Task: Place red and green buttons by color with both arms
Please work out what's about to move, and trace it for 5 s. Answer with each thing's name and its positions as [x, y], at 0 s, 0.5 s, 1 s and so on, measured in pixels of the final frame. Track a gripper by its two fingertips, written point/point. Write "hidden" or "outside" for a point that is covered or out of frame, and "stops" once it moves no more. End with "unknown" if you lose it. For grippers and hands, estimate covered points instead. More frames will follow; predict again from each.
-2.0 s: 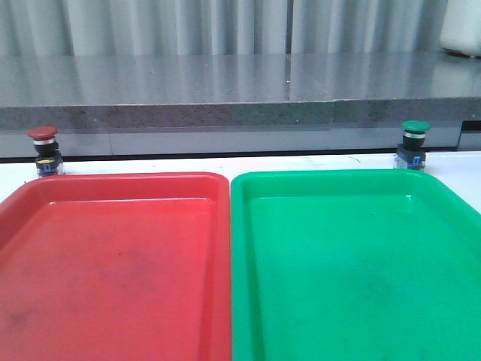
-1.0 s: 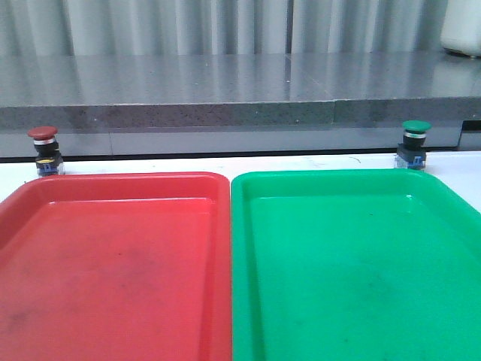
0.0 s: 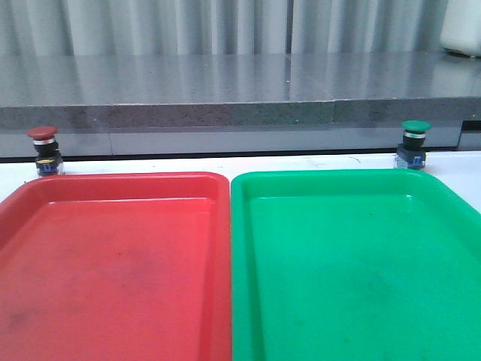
red mushroom push button: [47, 153] [47, 153] [47, 153] [47, 153] [47, 153] [47, 153] [48, 153] [36, 117] [18, 61] [38, 111] [73, 223]
robot's left gripper: outside outside outside outside [34, 159]/[79, 158] [69, 189]/[108, 189] [82, 196]/[106, 195] [75, 168]/[97, 167] [45, 96]/[73, 92] [96, 188]/[127, 188] [126, 286]/[156, 290]

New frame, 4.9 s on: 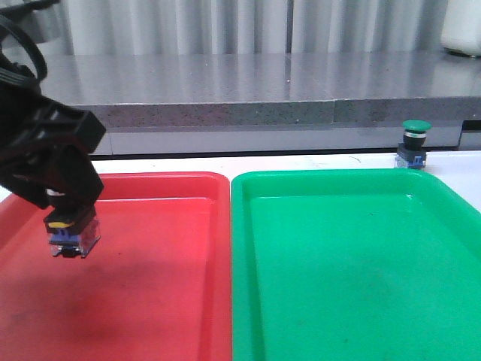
red mushroom push button: [70, 214] [80, 241] stops
green mushroom push button: [413, 146] [413, 146] [413, 146] [413, 146] [413, 146] [413, 146] [413, 146] [413, 146] [413, 146] [414, 147] [434, 88]
robot's left gripper: [123, 268]/[152, 271] [131, 294]/[162, 297] [117, 233]/[158, 234] outside/[31, 72] outside stops
robot's right gripper: outside outside outside outside outside outside outside [437, 94]/outside [400, 129]/[438, 132] [393, 136]/[416, 139] [408, 75]/[434, 77]

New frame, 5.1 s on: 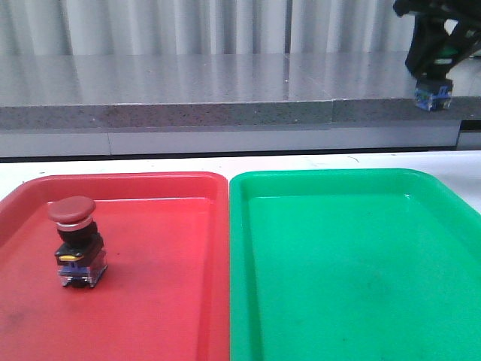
green mushroom push button: [437, 78] [447, 59] [415, 164] [395, 211] [386, 220] stops
robot's right gripper: [411, 61]/[436, 62] [408, 43]/[439, 44] [372, 148]/[402, 145] [358, 198]/[387, 194] [351, 207]/[380, 202] [347, 193]/[396, 186] [422, 82]/[479, 80] outside outside outside outside

